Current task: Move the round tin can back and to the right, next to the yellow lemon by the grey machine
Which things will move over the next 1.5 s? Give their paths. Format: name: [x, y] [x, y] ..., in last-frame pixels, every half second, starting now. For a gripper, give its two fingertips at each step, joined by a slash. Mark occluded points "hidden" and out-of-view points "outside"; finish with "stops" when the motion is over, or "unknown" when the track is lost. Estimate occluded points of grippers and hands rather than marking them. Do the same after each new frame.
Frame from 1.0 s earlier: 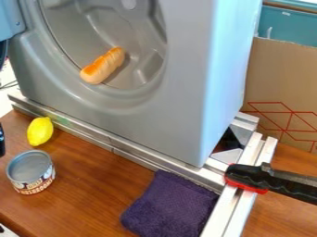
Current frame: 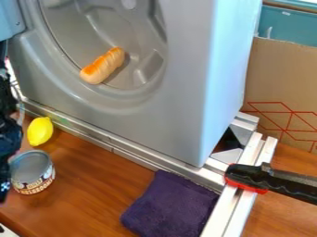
round tin can: [31, 172] [35, 168] [52, 148] [61, 144]
black robot gripper: [1, 202]/[0, 184] [9, 194]/[3, 176] [30, 166]/[15, 150] [43, 160]/[29, 145]

